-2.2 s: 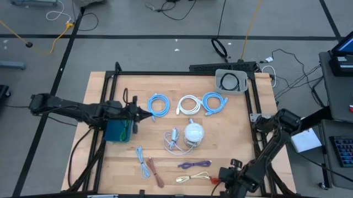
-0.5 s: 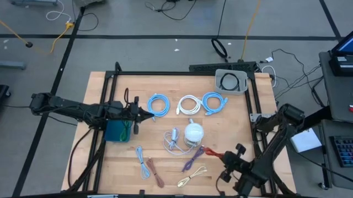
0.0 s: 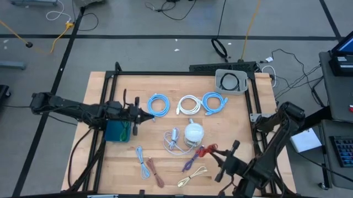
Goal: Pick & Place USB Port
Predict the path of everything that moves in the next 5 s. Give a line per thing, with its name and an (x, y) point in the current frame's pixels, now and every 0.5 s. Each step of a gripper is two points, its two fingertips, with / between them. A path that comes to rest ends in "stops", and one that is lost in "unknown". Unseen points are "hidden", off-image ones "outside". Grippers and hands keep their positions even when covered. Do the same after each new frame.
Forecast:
red cable bundle: (206, 151) (196, 131) (180, 134) (183, 100) (179, 107) (175, 112) (173, 115) (168, 116) (145, 112) (122, 108) (121, 119)
robot's left gripper: (155, 117)/(154, 118) (154, 118)/(154, 119) (154, 118)/(154, 119) (157, 111)/(157, 112) (167, 108)/(168, 112) (169, 109)/(169, 118) (179, 112)/(178, 122) (178, 113)/(178, 114) (150, 93)/(150, 94) (123, 108)/(124, 109) (118, 124)/(119, 124)
robot's right gripper: (209, 149)/(209, 149) (200, 127)/(201, 126) (185, 131)/(184, 130) (188, 97)/(188, 96) (181, 109)/(181, 108) (178, 114)/(178, 114) (175, 116)/(175, 115) (176, 120)/(175, 118) (185, 135)/(182, 127) (189, 138)/(186, 130) (189, 138)/(186, 130)

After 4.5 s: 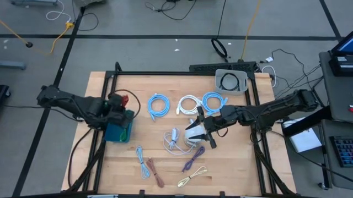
red cable bundle: (122, 108) (121, 119) (120, 125) (121, 126) (125, 126) stops
robot's left gripper: (123, 108)/(124, 109) (118, 124)/(119, 124) (119, 125)/(120, 125) (119, 125)/(121, 126) (117, 124)/(123, 127) (130, 106)/(137, 111) (146, 133)/(147, 142) (139, 156)/(137, 165) (142, 156)/(138, 162) stops

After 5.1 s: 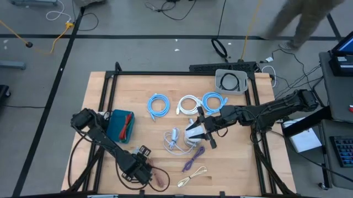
light blue cable bundle: (142, 162) (151, 161) (125, 125) (117, 125) (116, 125) (118, 125) stops
pinkish brown cable bundle: (155, 173) (165, 170) stops
robot's left gripper: (141, 159)/(138, 163) (147, 157)/(147, 157) (128, 123)/(128, 123) (114, 126)/(114, 126) (116, 122)/(116, 122) (116, 126)/(116, 126) (113, 126)/(115, 127) (124, 120)/(128, 124) (150, 136)/(152, 141) (158, 140)/(159, 147) (158, 135)/(160, 141)
robot's right gripper: (189, 138)/(186, 131) (189, 138)/(186, 131) (189, 138)/(186, 131) (189, 139)/(187, 132) (189, 140)/(187, 133) (189, 140)/(187, 133) (189, 140)/(187, 133) (189, 140)/(187, 133) (198, 155)/(194, 147) (204, 165)/(202, 157) (204, 182)/(200, 176)

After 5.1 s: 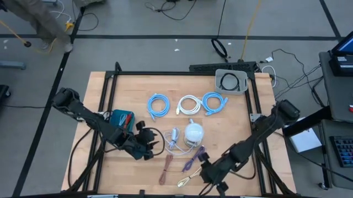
white coiled USB cable: (189, 105) (189, 105) (189, 105) (189, 105) (189, 105) (189, 105) (189, 105) (189, 105) (186, 103) (193, 88) (196, 94)
robot's left gripper: (158, 135)/(159, 141) (156, 137)/(157, 143) (155, 132)/(157, 138) (154, 110)/(158, 115) (166, 96)/(169, 100) (176, 100)/(178, 104) (179, 95)/(182, 99) (179, 97)/(182, 101) (181, 93)/(181, 94) (187, 73)/(188, 74) (188, 80)/(189, 82)
robot's right gripper: (204, 184)/(201, 177) (199, 174)/(197, 169) (197, 177)/(195, 171) (182, 173)/(179, 166) (208, 113)/(213, 108) (208, 98)/(212, 94) (209, 100)/(213, 96) (210, 103)/(215, 99) (209, 105)/(213, 100) (209, 124)/(212, 119) (213, 110)/(216, 106)

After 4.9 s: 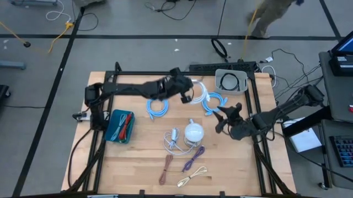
white coiled USB cable: (196, 92) (194, 105) (192, 110) (189, 108) (189, 109) (191, 109) (191, 109) (191, 110) (192, 113) (191, 109) (195, 99)
robot's left gripper: (189, 79)/(190, 81) (190, 94)/(190, 95) (189, 97)/(189, 98) (185, 94)/(185, 95) (186, 96)/(186, 97) (190, 95)/(190, 95) (189, 93)/(189, 94) (190, 96)/(190, 96) (191, 99)/(192, 100) (190, 97)/(190, 100) (180, 99)/(181, 102)
robot's right gripper: (213, 111)/(217, 107) (203, 104)/(205, 100) (199, 106)/(201, 102) (199, 112)/(199, 108) (199, 110)/(199, 106) (199, 111)/(199, 106) (199, 114)/(199, 109) (199, 115)/(199, 106) (199, 112)/(200, 107) (200, 107)/(200, 107) (200, 104)/(200, 104)

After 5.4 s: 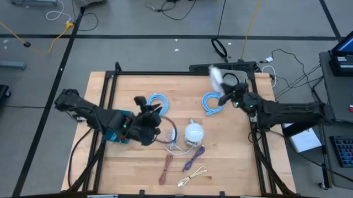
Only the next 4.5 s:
white coiled USB cable: (216, 80) (240, 79) (215, 82) (222, 82) (228, 80) (232, 78) (232, 79) (227, 83) (220, 102) (236, 108)
robot's left gripper: (161, 104)/(162, 106) (151, 115)/(152, 117) (155, 119)/(156, 122) (154, 123)/(155, 126) (152, 123)/(154, 126) (152, 123)/(153, 126) (152, 124)/(153, 127) (152, 124)/(153, 126) (152, 123)/(153, 126) (151, 121)/(152, 124)
robot's right gripper: (221, 83)/(222, 83) (244, 81)/(244, 81) (225, 80)/(225, 80) (228, 79)/(228, 79) (232, 77)/(232, 77) (239, 75)/(239, 75) (239, 77)/(239, 77) (230, 78)/(230, 78) (234, 98)/(234, 97) (241, 106)/(241, 106)

